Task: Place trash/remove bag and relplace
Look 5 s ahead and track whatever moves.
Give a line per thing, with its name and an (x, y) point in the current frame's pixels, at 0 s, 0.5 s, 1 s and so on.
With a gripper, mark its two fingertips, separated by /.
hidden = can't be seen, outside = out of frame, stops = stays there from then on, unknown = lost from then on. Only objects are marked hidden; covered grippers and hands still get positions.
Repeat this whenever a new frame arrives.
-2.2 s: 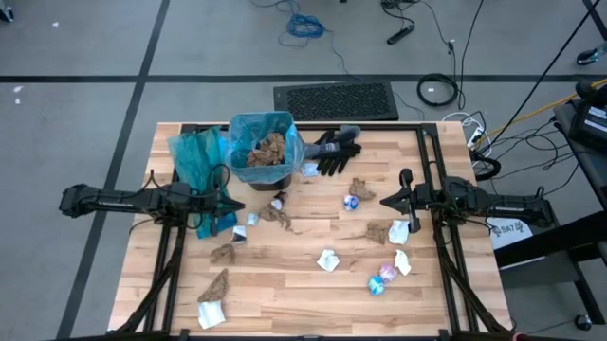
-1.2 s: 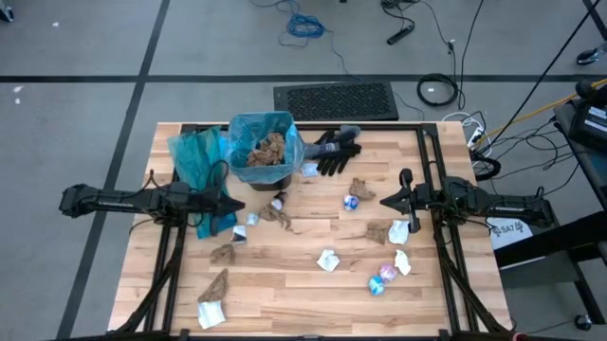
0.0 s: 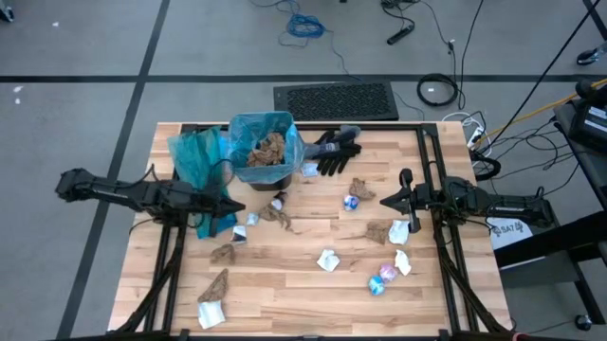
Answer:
twisted brown paper: (274, 216) (274, 216) (274, 216) (274, 216) (275, 216) (278, 218) (278, 218) (279, 219) (283, 220) (290, 223) (292, 224)
robot's left gripper: (247, 210)/(247, 210) (252, 219)/(252, 219) (253, 225)/(254, 226) (252, 220)/(257, 225) (251, 220)/(257, 223) (253, 226)/(259, 229) (254, 209)/(261, 213) (254, 203)/(261, 206) (257, 207)/(263, 210) (268, 228)/(268, 228) (266, 234)/(266, 234)

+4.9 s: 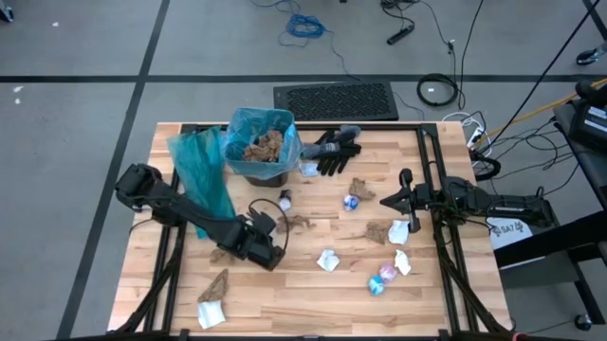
robot's left gripper: (268, 236)/(268, 237) (263, 207)/(263, 207) (257, 152)/(257, 152) (252, 118)/(256, 120) (256, 126)/(264, 131) (258, 155)/(265, 161) (252, 194)/(257, 203) (255, 219)/(259, 228) (233, 237)/(239, 243) stops

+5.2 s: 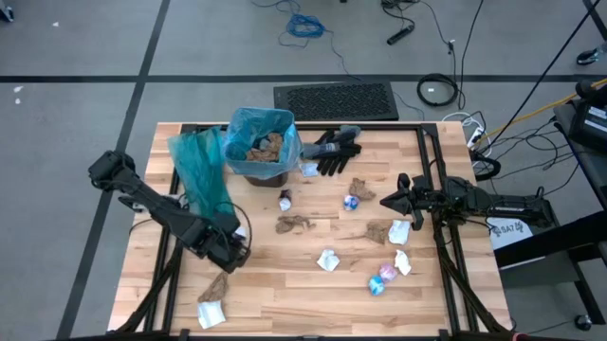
small brown paper wad: hidden hidden hidden (236, 245) (242, 241) (248, 215) (253, 176) (258, 138) (261, 131) (263, 145) (265, 153)
robot's left gripper: (227, 240)/(237, 247) (213, 247)/(224, 254) (219, 246)/(229, 252) (233, 251)/(234, 251) (245, 247)/(245, 247) (242, 212)/(242, 212) (237, 154)/(237, 154) (249, 124)/(249, 125) (252, 124)/(257, 130) (261, 174)/(265, 182) (247, 222)/(252, 229)
robot's right gripper: (379, 202)/(379, 202) (379, 202)/(379, 202) (379, 202)/(379, 202) (379, 203)/(379, 203) (373, 216)/(373, 216) (378, 225)/(378, 225) (367, 235)/(367, 235) (359, 231)/(359, 231) (358, 228)/(358, 228) (359, 232)/(359, 232) (358, 220)/(358, 218)

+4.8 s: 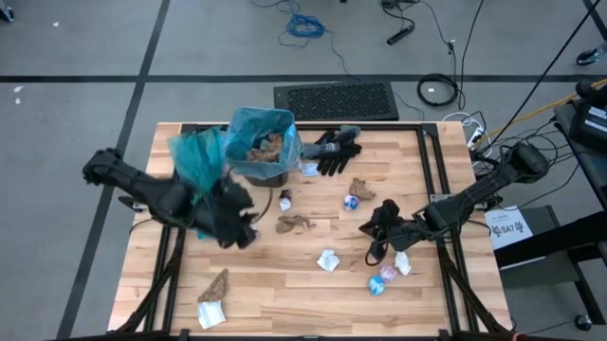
blue and white ball-shaped wrapper: (351, 202) (351, 202) (351, 200) (350, 198) (335, 193) (304, 177) (273, 139) (260, 128) (267, 144) stops
robot's left gripper: (253, 207)/(258, 214) (245, 235)/(250, 241) (244, 235)/(250, 241) (245, 234)/(250, 240) (245, 233)/(250, 239) (245, 230)/(250, 236) (246, 226)/(251, 232) (246, 226)/(251, 232) (247, 227)/(252, 233) (250, 229)/(255, 235) (253, 232)/(258, 238)
robot's right gripper: (359, 227)/(359, 227) (354, 210)/(357, 205) (346, 210)/(350, 200) (349, 201)/(352, 195) (335, 215)/(335, 215) (301, 194)/(301, 194) (273, 144)/(273, 143) (261, 132)/(263, 128) (285, 145)/(288, 137) (347, 199)/(350, 191) (390, 223)/(395, 217)

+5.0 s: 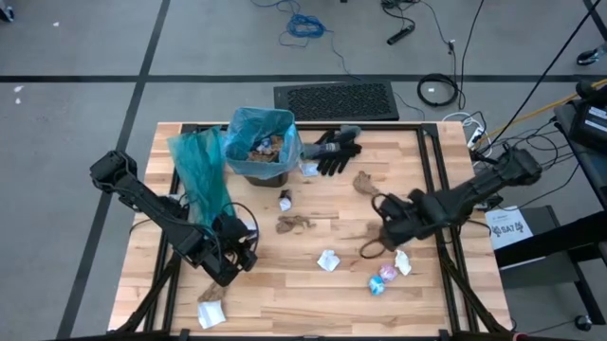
brown paper wad with thin tail: (377, 232) (377, 232) (365, 236) (354, 240) (343, 244) stops
crumpled white paper: hidden hidden hidden hidden (383, 228) (386, 231) (388, 232) hidden (336, 207) (297, 160) (264, 117)
robot's right gripper: (390, 223)/(395, 217) (402, 227)/(406, 221) (395, 229)/(397, 223) (385, 220)/(385, 220) (385, 227)/(385, 227) (377, 232)/(380, 228) (376, 233)/(381, 225) (367, 232)/(367, 232) (328, 211)/(328, 211) (284, 165)/(284, 165) (260, 123)/(260, 122)

